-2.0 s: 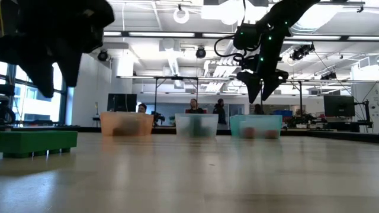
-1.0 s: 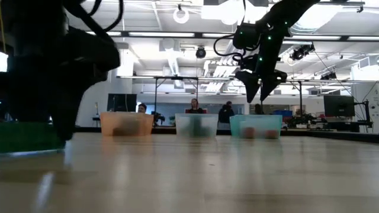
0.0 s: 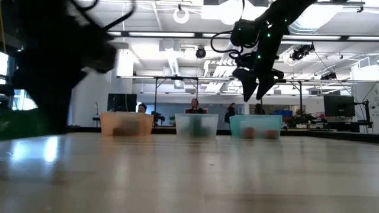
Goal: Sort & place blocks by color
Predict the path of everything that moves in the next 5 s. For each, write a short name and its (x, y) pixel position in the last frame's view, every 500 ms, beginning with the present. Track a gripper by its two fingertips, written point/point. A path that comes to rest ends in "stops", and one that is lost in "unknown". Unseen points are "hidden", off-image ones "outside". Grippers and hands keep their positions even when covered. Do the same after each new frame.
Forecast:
green block: (24, 123) (130, 99) (174, 88) (186, 85) (187, 98) (190, 112) (190, 115) stops
robot's left gripper: (70, 143)/(73, 143) (150, 103)/(153, 103) (183, 87)/(186, 86) (191, 77)/(194, 77) (191, 88)/(195, 88) (192, 79)/(197, 77) (190, 73)/(194, 69) (198, 69)/(203, 63) (203, 64)/(208, 56) (204, 62)/(210, 53) (204, 62)/(210, 53)
robot's right gripper: (245, 101)/(257, 100) (246, 87)/(257, 88) (256, 67)/(268, 73) (267, 52)/(281, 63) (279, 42)/(293, 58) (297, 34)/(310, 54) outside outside outside outside outside

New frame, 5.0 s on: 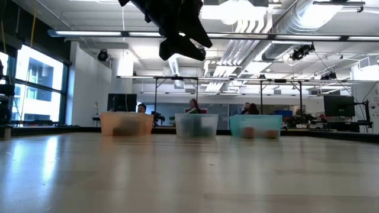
red block: hidden hidden hidden (296, 66) (254, 81) (251, 93) (253, 106) (253, 108) (254, 116) (256, 125) (257, 131)
robot's left gripper: (204, 62)/(210, 53) (200, 66)/(206, 58) (186, 38)/(189, 29) (159, 30)/(160, 23) (141, 45)/(140, 40) (126, 51)/(126, 45) (111, 56)/(110, 49) (108, 44)/(107, 36) (109, 35)/(106, 26) (108, 36)/(100, 24) (98, 47)/(87, 36)
robot's right gripper: outside outside outside (289, 72)/(287, 71) (248, 86)/(251, 85) (247, 98)/(251, 98) (248, 111)/(254, 111) (249, 111)/(256, 111) (243, 102)/(252, 104) (234, 69)/(241, 73) (234, 51)/(240, 56)

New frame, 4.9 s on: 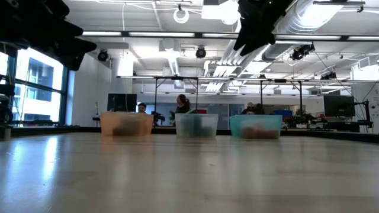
robot's right gripper: (235, 51)/(241, 56) (243, 55)/(248, 63) (268, 61)/(269, 71) (285, 62)/(282, 72) (289, 68)/(286, 75) stops

